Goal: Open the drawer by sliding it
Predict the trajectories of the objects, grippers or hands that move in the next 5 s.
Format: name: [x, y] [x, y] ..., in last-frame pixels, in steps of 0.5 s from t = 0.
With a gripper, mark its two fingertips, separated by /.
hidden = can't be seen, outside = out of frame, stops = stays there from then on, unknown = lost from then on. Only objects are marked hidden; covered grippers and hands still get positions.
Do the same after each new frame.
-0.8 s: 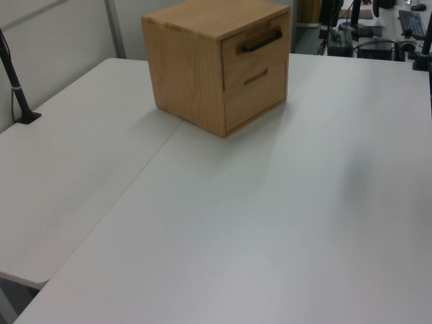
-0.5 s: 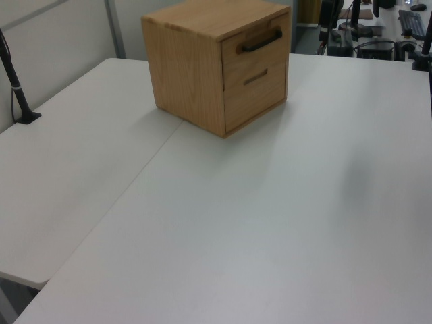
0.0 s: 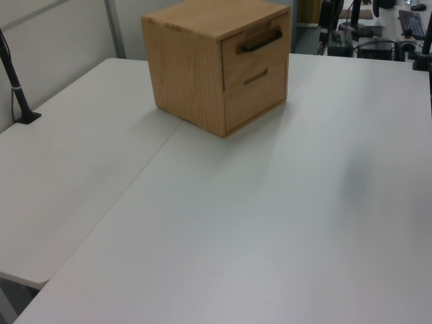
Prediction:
wooden drawer with black handle: [232, 43] [232, 43] [232, 43] [232, 43] [232, 43] [232, 43] [232, 43] [233, 43] [247, 47] [270, 54] [290, 60]
gripper: [332, 29]/[324, 41] [331, 32]/[323, 44] [321, 32]/[300, 40] [306, 35]/[278, 24] [284, 37]/[266, 25] [274, 45]/[262, 36] [270, 47]/[263, 41] [269, 46]/[264, 42] [288, 50]/[283, 47] [316, 55]/[310, 53] [342, 61]/[335, 59]

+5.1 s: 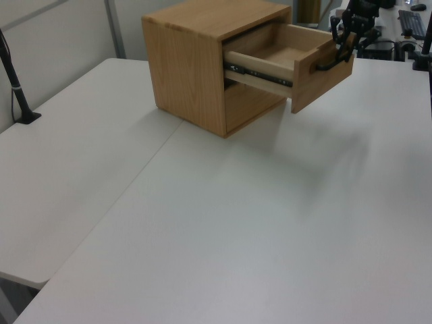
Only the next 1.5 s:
gripper: [345, 61]/[338, 59] [368, 46]/[336, 39] [366, 24]/[335, 23] [339, 28]/[323, 38]

